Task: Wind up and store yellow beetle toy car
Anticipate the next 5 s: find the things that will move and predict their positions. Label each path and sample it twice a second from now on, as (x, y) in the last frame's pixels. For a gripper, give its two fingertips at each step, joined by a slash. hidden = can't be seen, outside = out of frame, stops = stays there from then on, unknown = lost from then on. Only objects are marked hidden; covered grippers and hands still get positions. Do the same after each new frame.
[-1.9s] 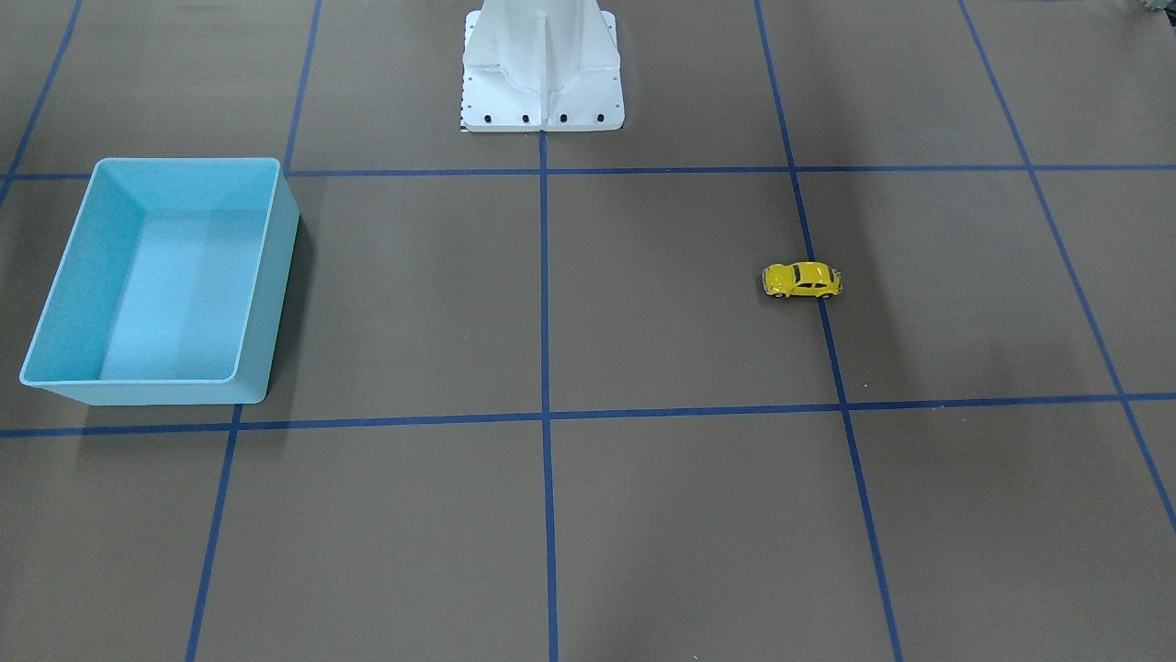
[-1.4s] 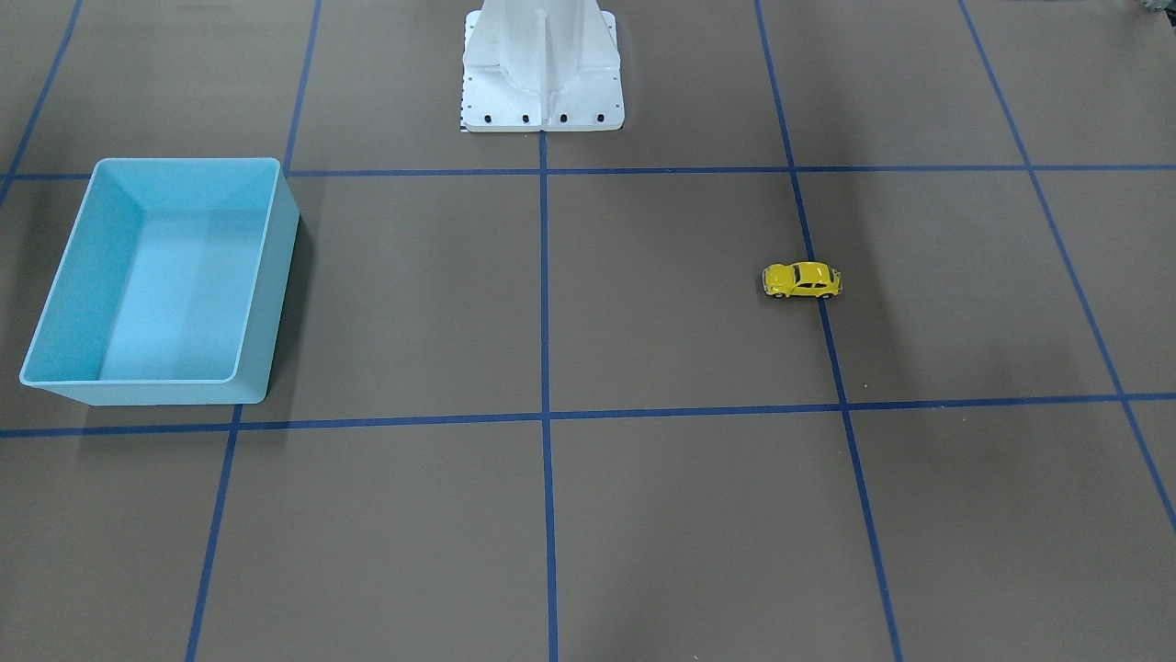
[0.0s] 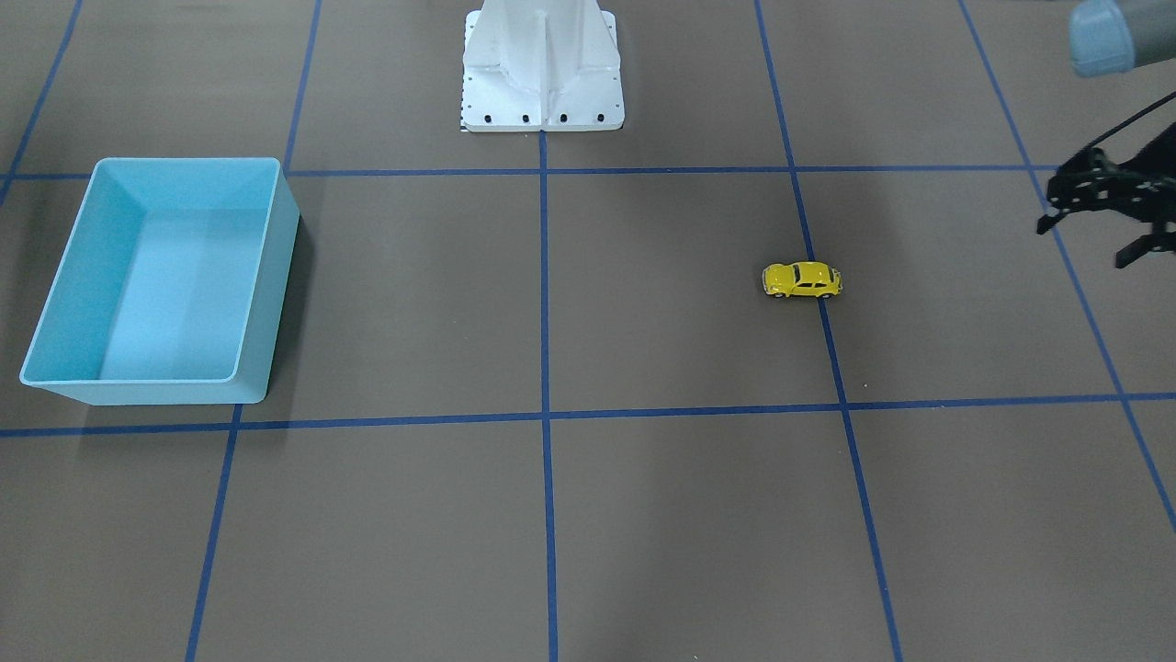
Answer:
yellow beetle toy car: (801, 279) (801, 279) (801, 279) (801, 279) (801, 279) (801, 279) (801, 279) (801, 278) (799, 277) (778, 269) (763, 263)
robot's left gripper: (1062, 271)/(993, 235) (850, 256)/(804, 203) (800, 253)/(777, 198) (809, 276)/(804, 223) (801, 297)/(795, 245) (797, 308)/(789, 258) (788, 307)/(781, 260) (786, 303)/(780, 263) (781, 287)/(777, 260) (758, 272)/(756, 245) (746, 277)/(744, 250)

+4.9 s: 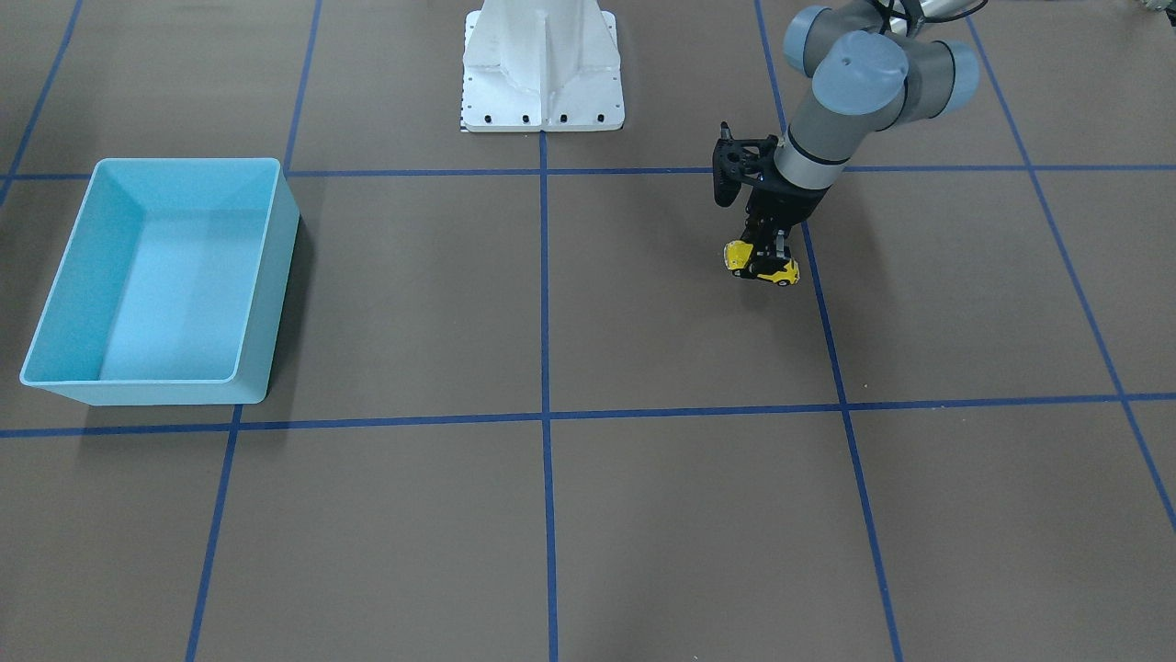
yellow beetle toy car: (761, 263) (771, 265) (776, 266) (780, 268) (784, 270) (792, 269) (799, 268) (806, 267) (814, 266) (823, 265) (832, 265)
robot's left gripper: (743, 276)/(741, 249) (755, 279)/(751, 253) (758, 282)/(754, 255) (764, 285)/(760, 259) (769, 286)/(765, 260) (774, 284)/(771, 257) (779, 281)/(776, 254) (786, 281)/(783, 253) (800, 284)/(797, 257) (807, 283)/(804, 256) (813, 283)/(809, 255)

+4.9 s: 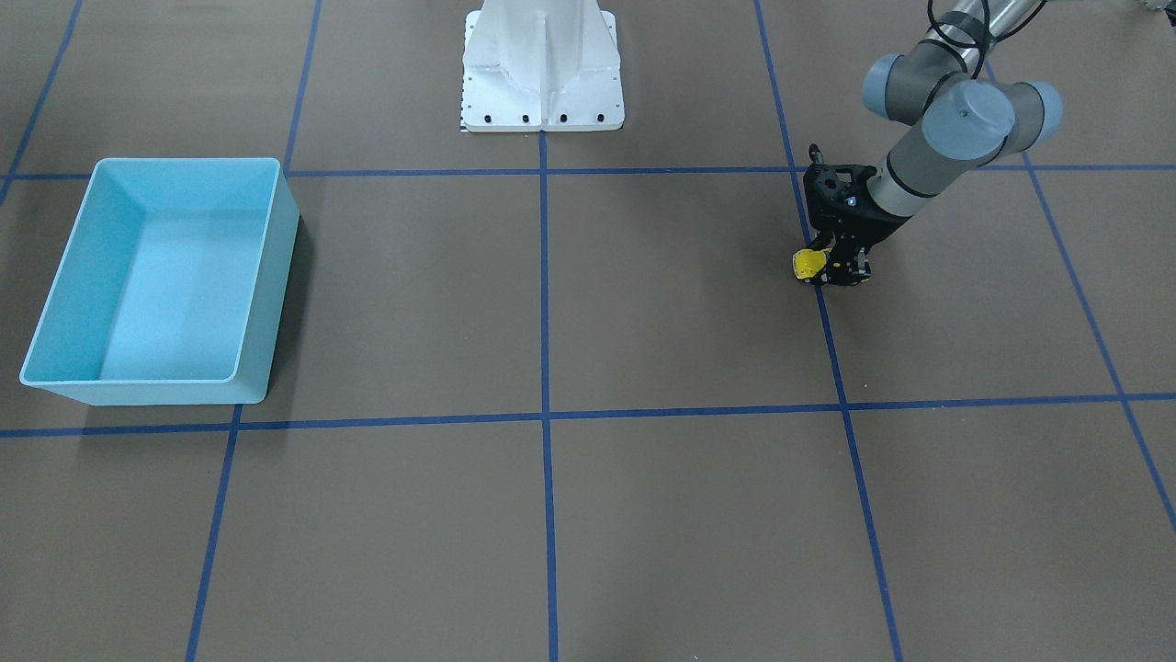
yellow beetle toy car: (831, 265) (836, 266) (843, 265) (850, 263) (854, 262) (859, 262) (830, 260) (713, 256) (548, 247) (445, 241) (399, 238)
robot's left gripper: (811, 282)/(807, 255) (821, 284)/(816, 257) (829, 281)/(825, 254) (832, 279)/(828, 252) (837, 278)/(833, 251) (841, 278)/(837, 251) (844, 278)/(839, 248) (884, 298)/(869, 247) (1044, 322)/(998, 271) outside/(1148, 269) outside

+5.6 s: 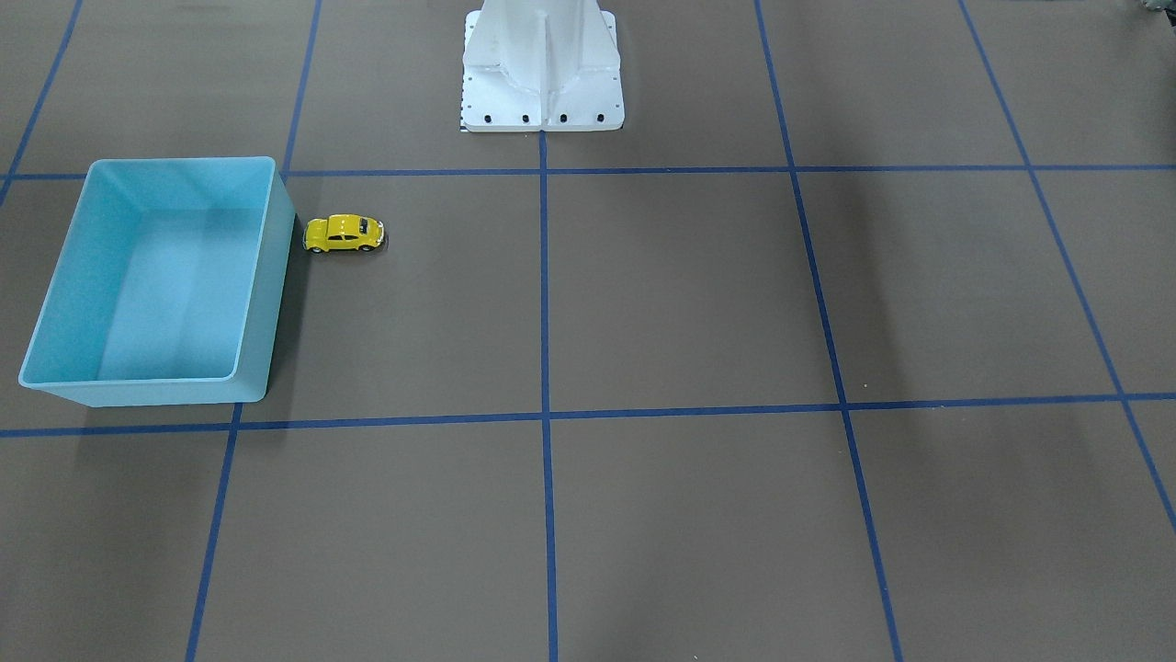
robot's right gripper: outside (190, 196)/(124, 251) (229, 166)/(196, 228) (275, 179)/(259, 238) (313, 183)/(302, 238) (331, 184)/(323, 236) (343, 188)/(336, 240) (346, 194)/(339, 244) (342, 198)/(335, 248) (343, 200)/(335, 250) (351, 209)/(346, 251)

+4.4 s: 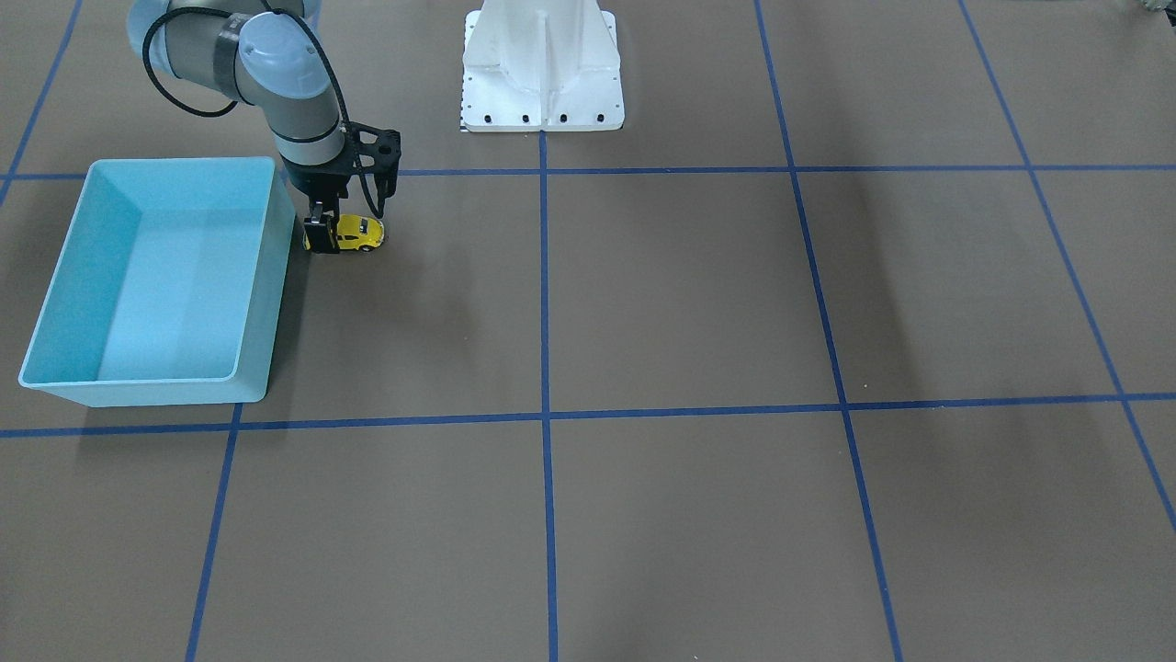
yellow beetle toy car: (344, 234) (344, 230) (344, 227) (339, 222) (316, 218) (254, 246) (192, 274) (166, 294) (183, 303) (192, 299) (201, 294)
robot's right gripper: (342, 200)/(334, 250) (348, 204)/(343, 251) (355, 221)/(352, 245) (352, 210)/(346, 235) (317, 201)/(306, 230) (208, 211)/(200, 243) (172, 257)/(167, 288) (179, 286)/(173, 315) (202, 282)/(196, 310) (211, 270)/(205, 298) (221, 255)/(211, 295)

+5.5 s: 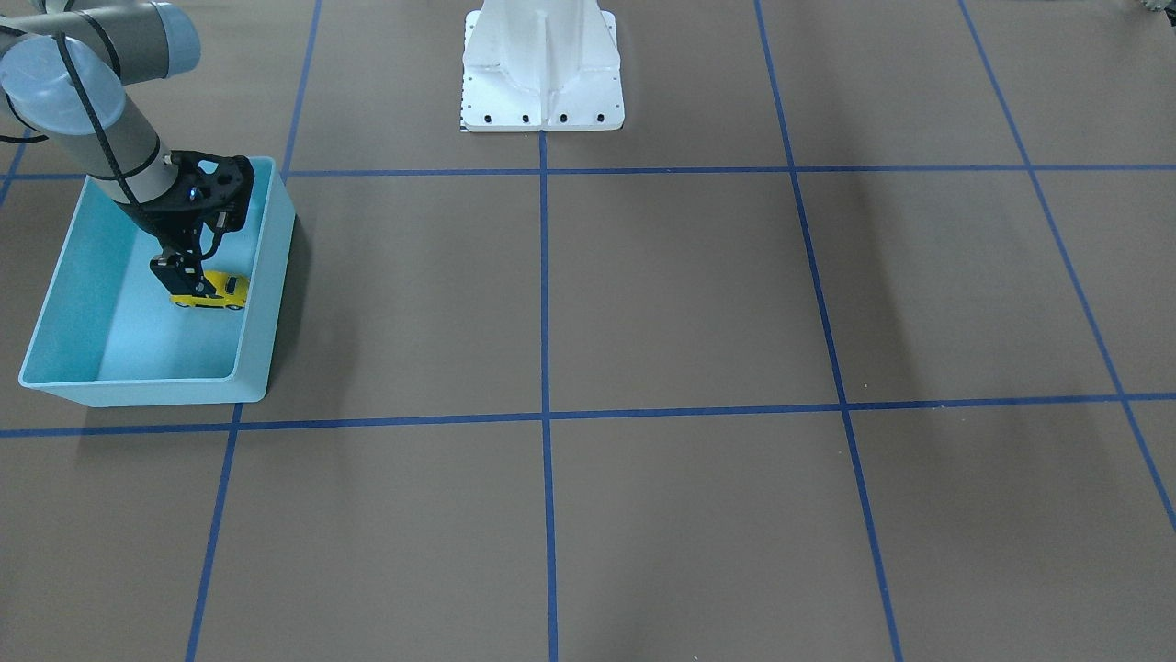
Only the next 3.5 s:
robot's right gripper: (225, 234)/(212, 289) (146, 222)/(106, 284) outside outside outside outside outside outside

